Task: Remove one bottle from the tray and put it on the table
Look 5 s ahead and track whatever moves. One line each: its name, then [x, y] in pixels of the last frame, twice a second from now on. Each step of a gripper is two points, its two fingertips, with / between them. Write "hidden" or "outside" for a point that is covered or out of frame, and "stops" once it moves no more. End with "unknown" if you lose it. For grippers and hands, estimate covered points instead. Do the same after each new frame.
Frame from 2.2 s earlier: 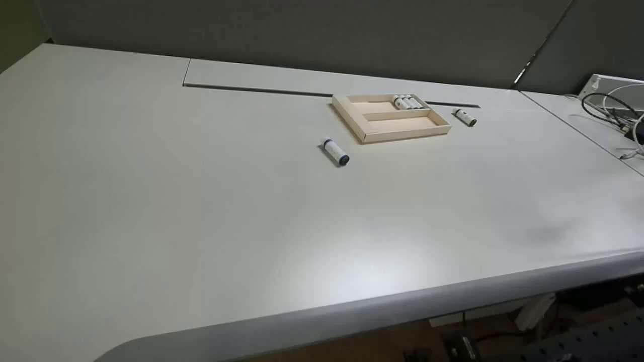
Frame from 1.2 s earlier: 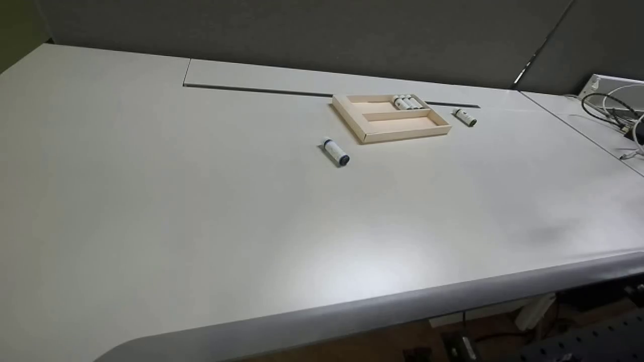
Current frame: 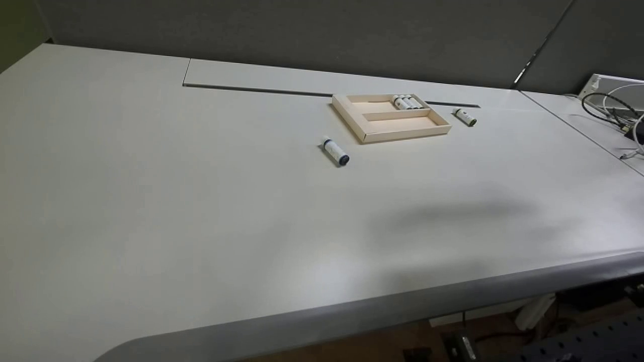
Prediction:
gripper: outside outside outside [464, 18]/[446, 19] [425, 61]/[406, 60] [424, 61]/[405, 60] [417, 76]/[395, 75] [407, 91]/[385, 91] [404, 97]/[382, 96] [404, 104]/[382, 104] [400, 110]/[382, 111]

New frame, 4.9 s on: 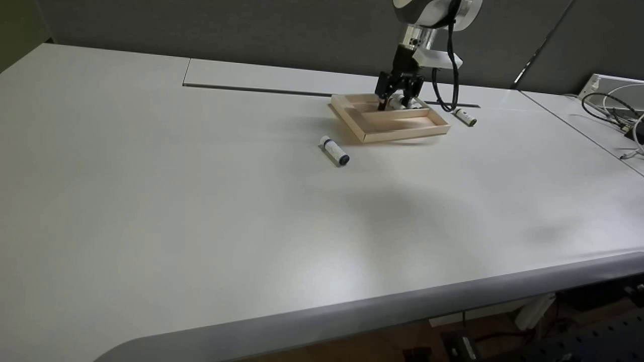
small white paint bottle: [395, 103] [396, 94] [397, 85] [398, 78] [399, 80] [409, 84] [429, 97] [448, 119] [448, 139] [443, 151] [441, 153]
gripper: [401, 110]/[381, 111] [395, 107]/[387, 108] [400, 98]/[393, 98] [402, 80]/[395, 79] [402, 82]/[396, 82] [413, 85]/[407, 85] [433, 95]/[427, 95] [452, 120]/[446, 121] [452, 139]/[446, 140] [446, 151]/[440, 152] [446, 153]/[436, 155]

